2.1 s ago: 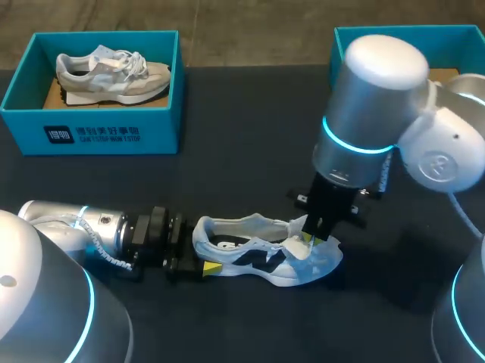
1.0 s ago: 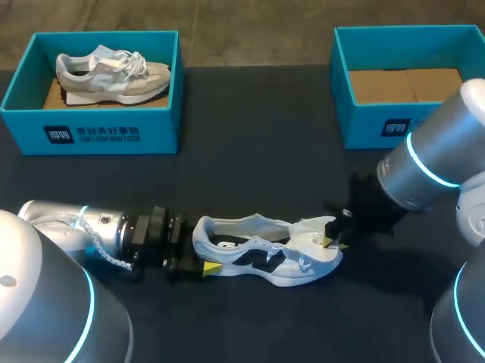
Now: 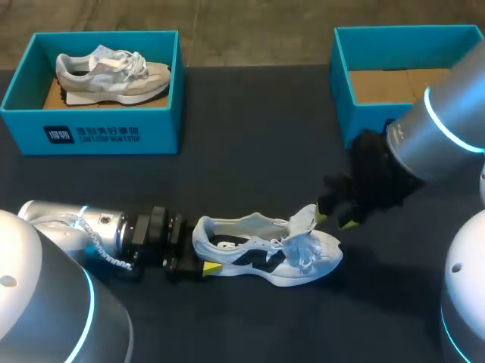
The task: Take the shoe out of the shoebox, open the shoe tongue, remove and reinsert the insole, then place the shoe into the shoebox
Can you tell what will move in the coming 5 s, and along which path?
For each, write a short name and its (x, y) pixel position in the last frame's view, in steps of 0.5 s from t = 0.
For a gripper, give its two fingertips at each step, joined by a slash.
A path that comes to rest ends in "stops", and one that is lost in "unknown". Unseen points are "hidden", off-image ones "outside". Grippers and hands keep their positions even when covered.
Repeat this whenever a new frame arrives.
robot's right gripper: (318, 220)/(337, 224) (298, 209)/(299, 209) (267, 214)/(267, 214) (256, 220)/(256, 220) (251, 220)/(251, 220) (247, 229)/(247, 229) (242, 231)/(242, 231) (246, 243)/(246, 243) (251, 244)/(251, 244) (259, 247)/(260, 238) (259, 255)/(261, 239)

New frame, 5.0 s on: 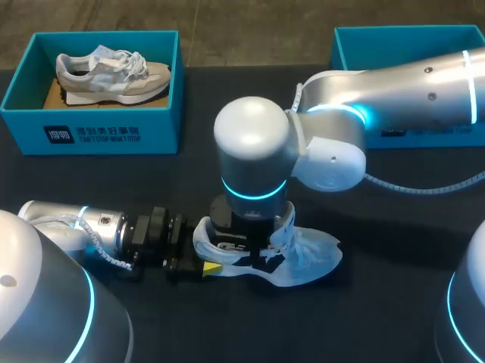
robot's right gripper: (259, 255)/(261, 239) (261, 261)/(262, 251) (260, 262)/(260, 260) (264, 261)/(264, 260) (268, 252)/(268, 251) (272, 243)/(272, 243) (268, 238)/(268, 236) (267, 244)/(268, 229) (262, 230)/(261, 215) (245, 225)/(243, 213) (239, 223)/(238, 213)

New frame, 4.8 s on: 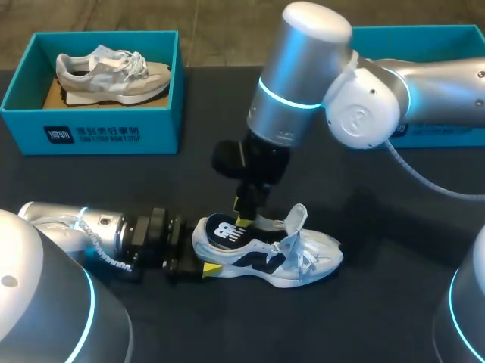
robot's right gripper: (240, 225)/(238, 213) (240, 219)/(239, 218) (246, 210)/(246, 210) (260, 189)/(260, 189) (268, 172)/(268, 172) (263, 181)/(262, 170) (246, 192)/(244, 182) (236, 207)/(233, 197) (233, 218)/(230, 210) (232, 225)/(230, 218) (230, 226)/(228, 222)

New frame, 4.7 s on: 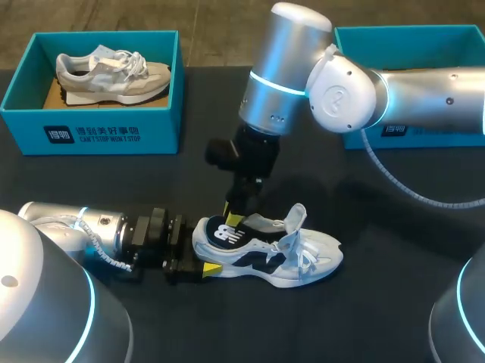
black insole with white logo: (266, 247) (266, 247) (265, 245) (263, 242) (261, 242) (261, 242) (261, 242) (257, 242) (253, 240) stops
robot's right gripper: (231, 225)/(229, 220) (229, 224)/(228, 223) (226, 217)/(226, 217) (228, 212)/(228, 212) (228, 214)/(227, 211) (234, 217)/(232, 214) (230, 224)/(229, 223) (225, 221)/(225, 221) (224, 219)/(224, 218) (224, 218)/(224, 218) (226, 224)/(224, 219)

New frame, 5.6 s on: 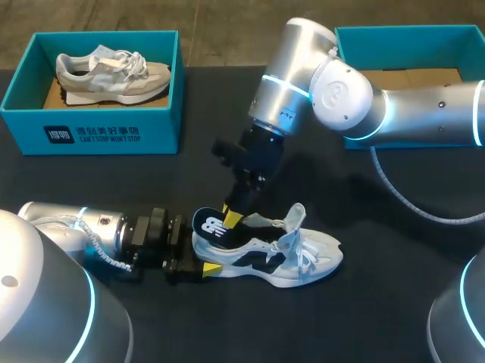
black insole with white logo: (252, 240) (252, 240) (249, 236) (243, 228) (240, 215) (238, 200) (237, 185) (248, 162) (261, 137) (271, 133) (280, 117)
robot's right gripper: (227, 228)/(226, 225) (226, 232)/(225, 229) (223, 230)/(222, 230) (218, 208)/(217, 208) (222, 211)/(222, 210) (219, 179)/(218, 178) (224, 158)/(223, 158) (224, 137)/(224, 137) (259, 108)/(258, 108) (267, 109)/(266, 109) (283, 78)/(283, 78)

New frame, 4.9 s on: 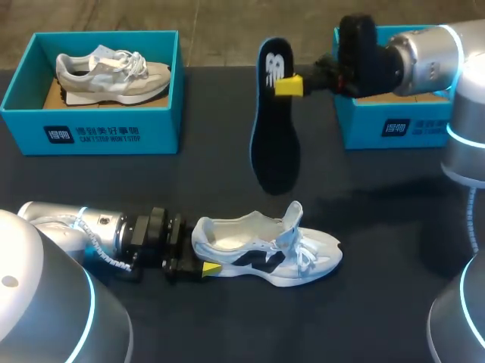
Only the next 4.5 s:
black insole with white logo: (275, 117) (301, 116) (307, 125) (313, 131) (319, 132) stops
robot's left gripper: (224, 234)/(221, 265) (224, 234)/(221, 265) (224, 234)/(221, 265) (224, 234)/(221, 265) (224, 235)/(221, 265) (221, 233)/(217, 266) (212, 231)/(208, 264) (199, 229)/(195, 263) (191, 226)/(188, 263) (195, 221)/(191, 258)
robot's right gripper: (276, 86)/(276, 85) (298, 82)/(298, 82) (304, 85)/(304, 84) (315, 94)/(315, 94) (322, 97)/(322, 97) stops

